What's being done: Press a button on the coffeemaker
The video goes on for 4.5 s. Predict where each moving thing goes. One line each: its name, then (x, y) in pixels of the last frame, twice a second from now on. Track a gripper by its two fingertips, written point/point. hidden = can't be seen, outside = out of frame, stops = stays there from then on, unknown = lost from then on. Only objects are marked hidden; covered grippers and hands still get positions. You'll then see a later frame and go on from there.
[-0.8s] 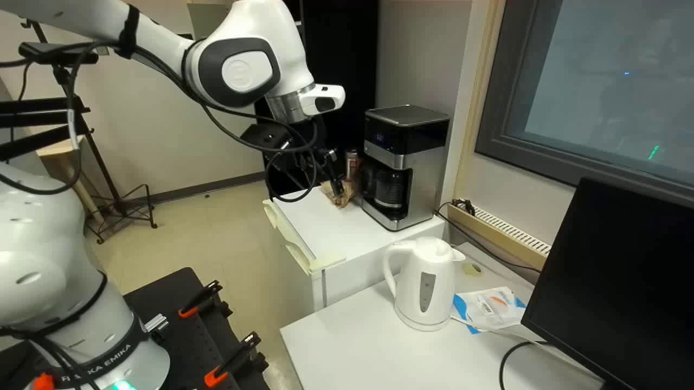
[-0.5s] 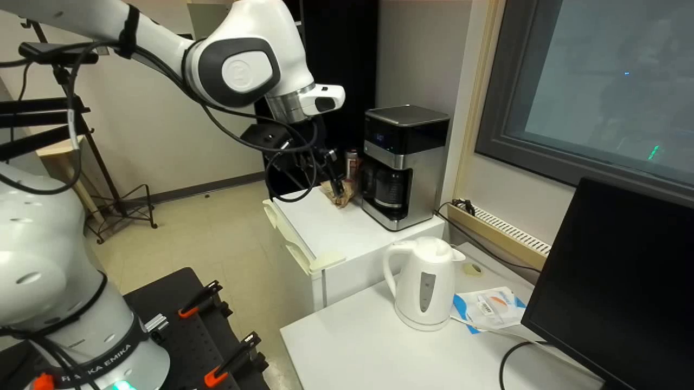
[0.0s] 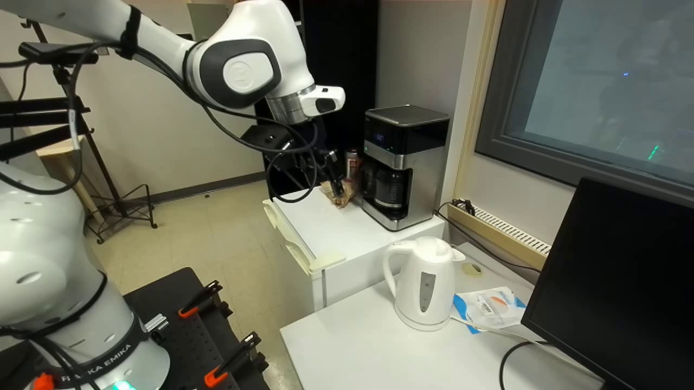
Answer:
gripper: (341, 195)/(317, 185) (348, 194)/(319, 190) (361, 188)/(346, 192) (368, 174)/(368, 174) (375, 162)/(374, 163) (379, 159)/(379, 160) (384, 155)/(384, 156) (385, 156)/(385, 157) (383, 160)/(383, 160) (367, 174)/(367, 174)

